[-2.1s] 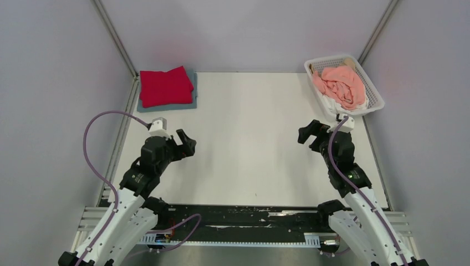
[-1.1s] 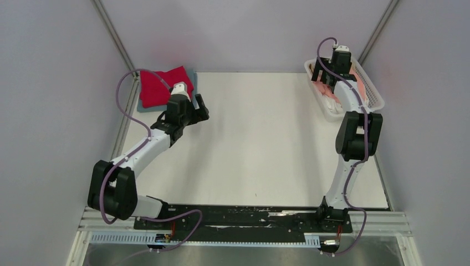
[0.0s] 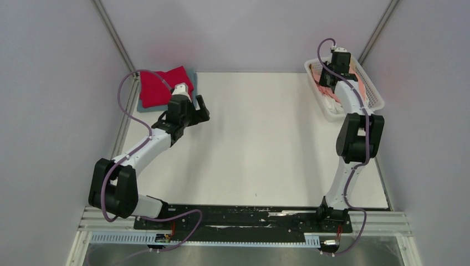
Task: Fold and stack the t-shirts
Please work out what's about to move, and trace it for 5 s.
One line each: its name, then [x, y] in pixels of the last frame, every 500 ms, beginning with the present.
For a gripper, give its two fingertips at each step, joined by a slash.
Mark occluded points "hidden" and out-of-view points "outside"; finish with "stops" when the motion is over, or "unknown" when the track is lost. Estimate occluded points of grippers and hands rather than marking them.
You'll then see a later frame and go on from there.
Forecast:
salmon pink t-shirt: [341, 86] [318, 76] [273, 90] [225, 142] [240, 159] [240, 159] [242, 159] [239, 158] [234, 153] [221, 122] [218, 114]
robot's left gripper: [190, 117]/[208, 112] [185, 116]/[203, 111] [171, 131]/[189, 123] [160, 149]/[178, 137] [172, 162]/[189, 151] [183, 160]/[196, 151] [193, 155]/[193, 155] [187, 154]/[187, 154] [181, 147]/[181, 147] [149, 99]/[149, 99] [92, 90]/[92, 90]
robot's right gripper: [323, 81]/[324, 82] [346, 16]/[347, 16] [264, 8]/[265, 7] [283, 67]/[284, 67] [291, 122]/[311, 127] [262, 138]/[282, 136] [265, 139]/[284, 138] [275, 136]/[282, 136] [281, 127]/[281, 127] [299, 83]/[300, 83] [346, 61]/[347, 60]

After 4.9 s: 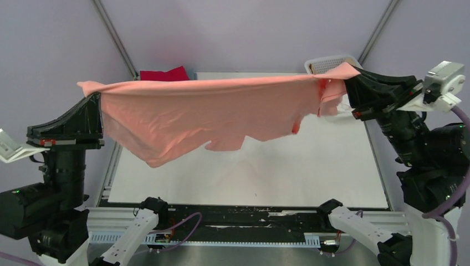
salmon pink t-shirt: [213, 110] [237, 130] [253, 143] [256, 146] [256, 146] [250, 156] stops
robot's left gripper: [96, 88]/[96, 88] [147, 81]/[147, 81] [173, 131]/[191, 124] [178, 127]/[195, 117] [198, 145]/[213, 137] [184, 167]/[199, 155] [179, 156]/[195, 144] [188, 156]/[204, 147] stops
robot's right gripper: [341, 64]/[342, 63] [317, 36]/[318, 35] [281, 94]/[295, 91] [279, 82]/[301, 81] [263, 135]/[282, 135] [252, 160]/[271, 157] [264, 116]/[284, 120] [271, 112]/[287, 120] [273, 111]/[288, 120] [267, 103]/[281, 112] [261, 96]/[275, 102]

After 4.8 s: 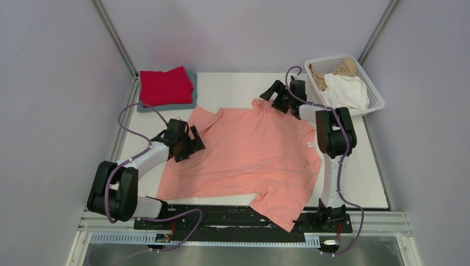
salmon pink t-shirt: [248, 157] [248, 157] [248, 157] [248, 157] [248, 157] [248, 157] [248, 157] [248, 155] [248, 150] stops
robot's right gripper: [261, 96]/[273, 104] [259, 102]/[275, 97] [256, 103]/[271, 96] [265, 102]/[276, 97] [268, 104]/[279, 98] [274, 103]/[281, 98] [277, 106]/[278, 105] [278, 93]/[278, 90] [277, 79]/[278, 62] [282, 86]/[285, 67] [265, 96]/[269, 78]

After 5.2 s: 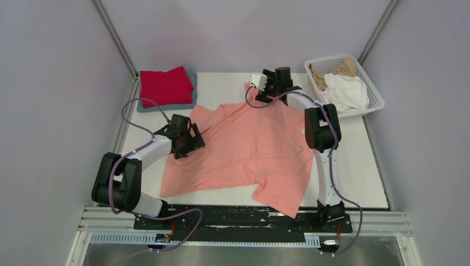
robot's left gripper: [186, 155]/[203, 146] [185, 155]/[202, 146] [184, 152]/[202, 143] [184, 140]/[201, 131] [191, 134]/[207, 126] [192, 128]/[208, 120] [211, 105]/[226, 98] [206, 105]/[221, 98] [196, 104]/[212, 97] [192, 104]/[208, 96] [195, 97]/[214, 91]
robot's right gripper: [265, 96]/[270, 78] [273, 75]/[283, 60] [272, 83]/[292, 77] [261, 138]/[280, 138] [278, 137]/[296, 142] [279, 137]/[298, 141] [280, 137]/[299, 141] [281, 138]/[301, 142] [282, 138]/[301, 141] [281, 131]/[300, 133] [275, 133]/[297, 133]

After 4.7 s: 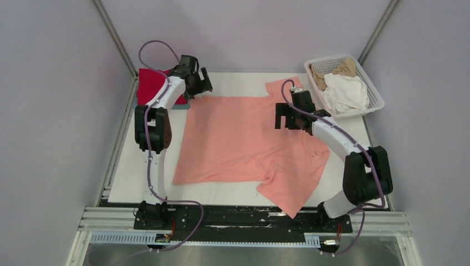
robot's left gripper: [196, 97]/[212, 90] [182, 135]/[201, 127] [172, 192]/[189, 178] [172, 193]/[185, 180] [176, 182]/[180, 177] [179, 174]/[179, 174] [171, 179]/[171, 179] [170, 176]/[170, 176] [174, 154]/[174, 154] [175, 139]/[175, 139] [174, 141]/[178, 135]
robot's right gripper: [277, 125]/[298, 125] [270, 168]/[292, 163] [275, 209]/[294, 200] [279, 206]/[295, 201] [283, 207]/[289, 205] [287, 205]/[288, 204] [294, 218]/[295, 217] [296, 211]/[297, 210] [299, 162]/[300, 162] [303, 146]/[303, 146] [301, 137]/[303, 137]

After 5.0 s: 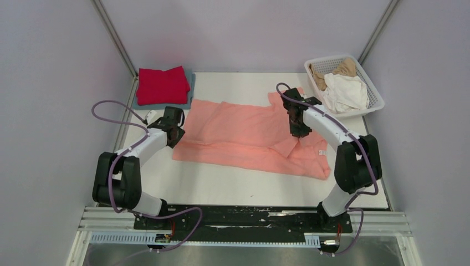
salmon pink t-shirt: [253, 135] [253, 135] [253, 135] [253, 135] [250, 139] [246, 146] [244, 155] stops
robot's left gripper: [173, 142]/[178, 134] [170, 137]/[183, 122] [190, 146]/[204, 134] [190, 144]/[205, 133] [186, 148]/[201, 137] [184, 169]/[198, 156] [180, 183]/[193, 168] [173, 173]/[188, 159] [161, 146]/[175, 131] [161, 134]/[174, 120] [165, 139]/[176, 127]
robot's right gripper: [300, 136]/[303, 136] [293, 124]/[315, 125] [273, 154]/[292, 157] [262, 130]/[279, 133] [270, 146]/[289, 150] [276, 170]/[295, 175] [277, 184]/[297, 190] [273, 192]/[295, 195] [274, 125]/[295, 131] [269, 91]/[287, 94] [265, 92]/[282, 94]

